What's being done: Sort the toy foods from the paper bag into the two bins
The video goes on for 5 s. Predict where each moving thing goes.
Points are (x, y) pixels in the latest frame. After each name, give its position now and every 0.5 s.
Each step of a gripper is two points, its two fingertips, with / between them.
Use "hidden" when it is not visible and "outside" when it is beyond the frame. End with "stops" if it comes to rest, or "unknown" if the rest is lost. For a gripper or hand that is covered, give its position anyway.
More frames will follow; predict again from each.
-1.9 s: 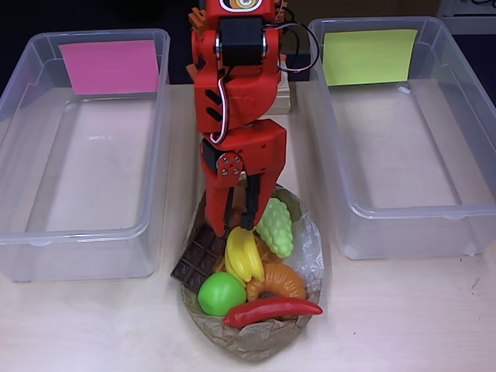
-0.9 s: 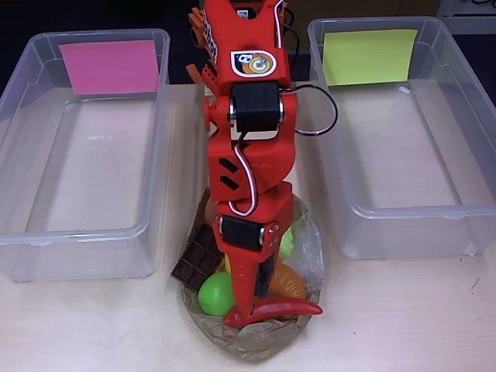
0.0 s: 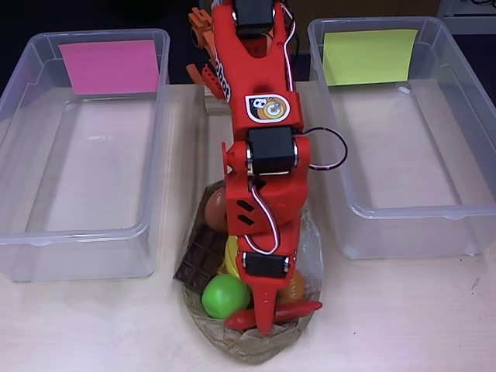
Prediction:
red chili pepper: (271, 314) (273, 303) (275, 293) (184, 202) (93, 111) (71, 125) (90, 157) stops
brown donut: (226, 210) (228, 216) (229, 222) stops
gripper: (270, 299)/(267, 319) (271, 302)/(270, 306) (273, 288)/(272, 291) (230, 218)/(228, 220) (107, 116)/(103, 115) (85, 126)/(82, 125) (105, 156)/(102, 155) (111, 166)/(99, 160) (83, 146)/(54, 136) (83, 153)/(47, 149) (189, 229)/(171, 236)

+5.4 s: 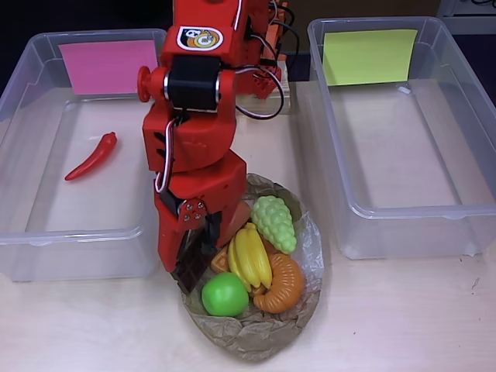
dark chocolate bar: (193, 260) (193, 260) (193, 260) (198, 256) (211, 236) (239, 177) (338, 88) (389, 57) (368, 84) (366, 104) (375, 119)
gripper: (210, 249)/(184, 262) (207, 260)/(179, 275) (194, 259)/(168, 273) (194, 252)/(193, 252) (203, 246)/(203, 246) (235, 177)/(235, 177) (327, 82)/(327, 82) (379, 54)/(379, 54) (359, 75)/(359, 75) (362, 95)/(362, 95) (387, 106)/(375, 102)

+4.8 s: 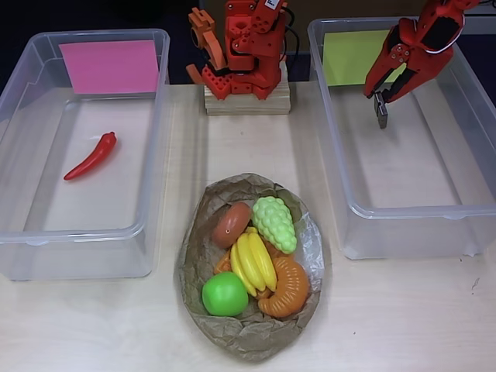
dark chocolate bar: (381, 109) (368, 130) stops
brown donut: (232, 225) (232, 225) (232, 225) (232, 225) (232, 225) (232, 225) (232, 225) (232, 225) (234, 225) (235, 202) (254, 159)
gripper: (381, 101)/(374, 98) (385, 106)/(364, 99) (395, 75)/(371, 67) (353, 104)/(320, 106) (263, 167)/(228, 165) (259, 194)/(232, 189) (264, 210)/(234, 204) (263, 226)/(231, 219) (258, 227)/(245, 223) (255, 201)/(245, 199) (262, 145)/(250, 144)

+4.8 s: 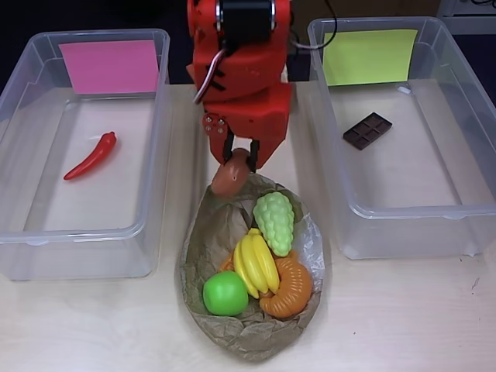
brown donut: (232, 173) (297, 132) (362, 92) (391, 99) (396, 138) (401, 158) stops
gripper: (253, 168)/(242, 166) (315, 104)/(303, 103) (392, 61)/(381, 60) (404, 113)/(395, 111) (410, 143)/(401, 142) (424, 148)/(393, 148) (435, 126)/(399, 126) (409, 99)/(377, 99) (321, 155)/(293, 159) (288, 202)/(261, 202) (297, 207)/(267, 209)

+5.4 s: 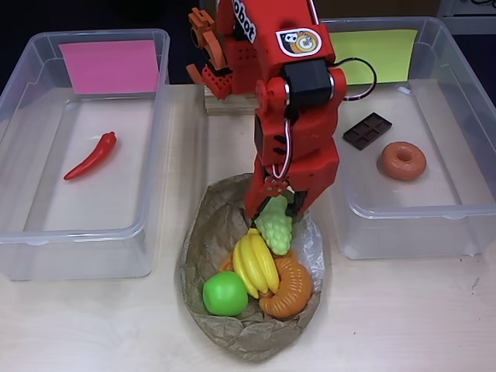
light green grapes: (274, 222) (272, 227) (271, 230) (256, 206) (231, 164) (162, 108) (67, 119) (98, 190) (108, 202) (114, 198) (114, 198)
green apple: (226, 293) (221, 294) (216, 293) stops
yellow banana bunch: (256, 263) (252, 265) (249, 269) stops
gripper: (294, 213)/(265, 215) (294, 217)/(264, 221) (287, 229)/(266, 232) (284, 214)/(271, 216) (282, 170)/(268, 173) (183, 109)/(165, 109) (79, 117)/(66, 113) (107, 188)/(96, 186) (120, 195)/(98, 193) (117, 186)/(87, 184) (81, 150)/(48, 145)

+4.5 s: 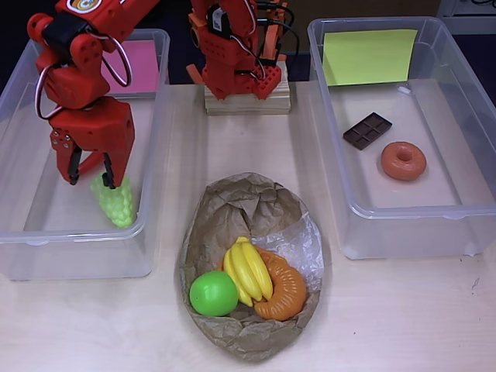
green apple: (213, 293) (213, 293) (213, 293) (213, 293) (213, 293) (213, 293) (213, 293) (215, 293) (224, 266) (216, 193) (139, 88)
yellow banana bunch: (247, 270) (247, 270) (247, 270) (247, 270) (247, 270) (247, 270) (247, 270) (249, 268) (249, 262) (242, 260) (242, 260)
gripper: (117, 186)/(87, 184) (81, 150)/(48, 145) (199, 216)/(167, 226) (227, 246)/(224, 247) (253, 270)/(253, 270) (243, 283)/(218, 252) (235, 303)/(204, 272) (229, 316)/(203, 292) (230, 293)/(213, 277) (244, 204)/(224, 192) (146, 95)/(134, 84)

